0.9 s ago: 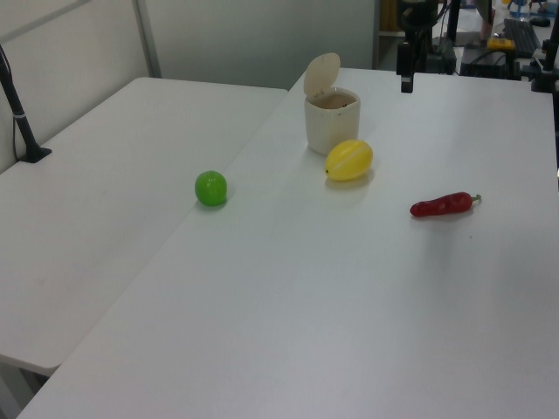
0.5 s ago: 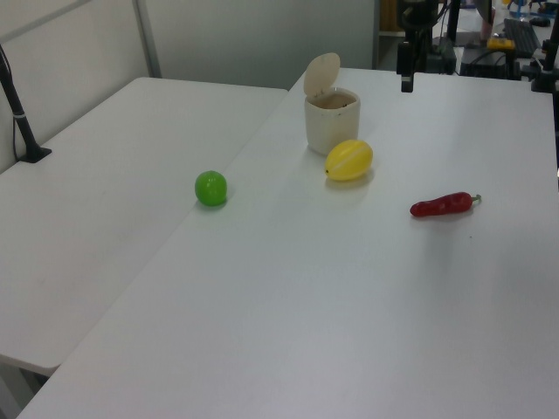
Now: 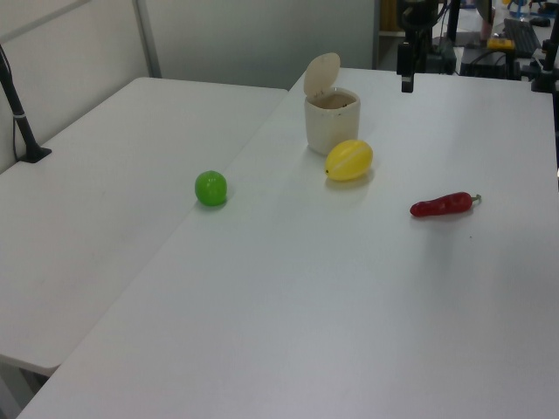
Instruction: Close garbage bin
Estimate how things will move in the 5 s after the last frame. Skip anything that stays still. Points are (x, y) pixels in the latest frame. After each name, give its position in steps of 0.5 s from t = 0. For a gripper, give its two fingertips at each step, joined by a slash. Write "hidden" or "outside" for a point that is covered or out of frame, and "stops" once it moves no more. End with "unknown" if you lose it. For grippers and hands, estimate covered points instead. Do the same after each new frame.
cream garbage bin lid: (321, 75) (321, 75) (321, 75) (321, 75) (321, 75) (321, 75) (321, 75) (322, 76) (326, 81) (330, 93) (332, 98)
gripper: (420, 73)/(408, 91) (416, 85)/(412, 90) (400, 82)/(400, 82) (369, 67)/(369, 67) (352, 44)/(351, 44) (339, 38)/(339, 38) (331, 47)/(331, 47) (328, 52)/(328, 52) (329, 69)/(329, 69) (337, 90)/(337, 90) (342, 98)/(342, 98)

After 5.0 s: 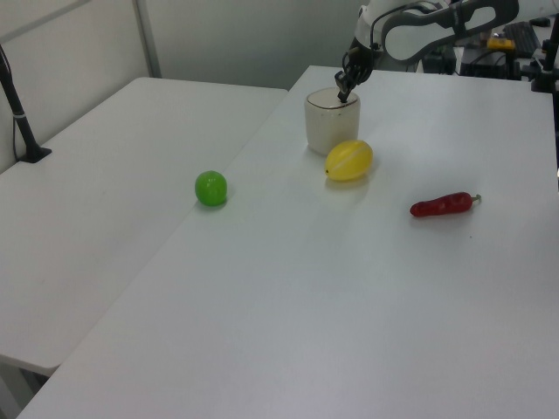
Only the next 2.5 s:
gripper: (342, 98)/(342, 98) (342, 100)/(342, 100) (342, 100)/(342, 100) (340, 90)/(339, 90) (360, 102)/(360, 102) (402, 85)/(402, 85)

